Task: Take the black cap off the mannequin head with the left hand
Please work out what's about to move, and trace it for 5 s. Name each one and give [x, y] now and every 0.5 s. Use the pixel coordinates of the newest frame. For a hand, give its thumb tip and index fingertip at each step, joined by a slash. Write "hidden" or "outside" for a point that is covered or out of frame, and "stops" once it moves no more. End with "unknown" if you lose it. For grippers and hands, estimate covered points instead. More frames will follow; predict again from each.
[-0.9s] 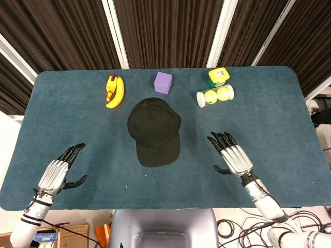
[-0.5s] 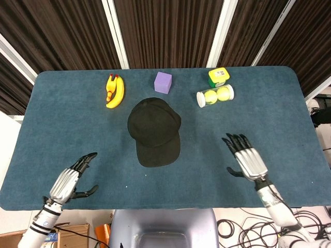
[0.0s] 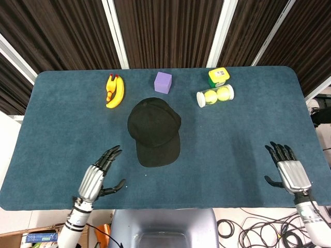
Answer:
black baseball cap: [155, 131] [155, 131] [154, 130] [154, 130] [154, 131] [154, 131] [151, 129] [141, 119] [118, 105] [82, 106] [69, 131]
left robot hand: [125, 180]/[122, 150] [140, 171]/[141, 153] [151, 166]/[154, 154] [154, 165]/[159, 155] [154, 164]/[159, 156] [153, 162]/[157, 155] [147, 158]/[151, 152] [128, 146]/[131, 141] [100, 132]/[102, 125] [71, 130]/[70, 122] [70, 149]/[71, 142]
right robot hand: [265, 176]/[265, 146] [266, 179]/[266, 148] [268, 179]/[268, 149] [268, 180]/[268, 149] [269, 180]/[270, 149] [269, 181]/[270, 150] [269, 182]/[268, 151] [268, 183]/[267, 152] [267, 183]/[266, 152] [265, 184]/[264, 153] [264, 184]/[263, 154]

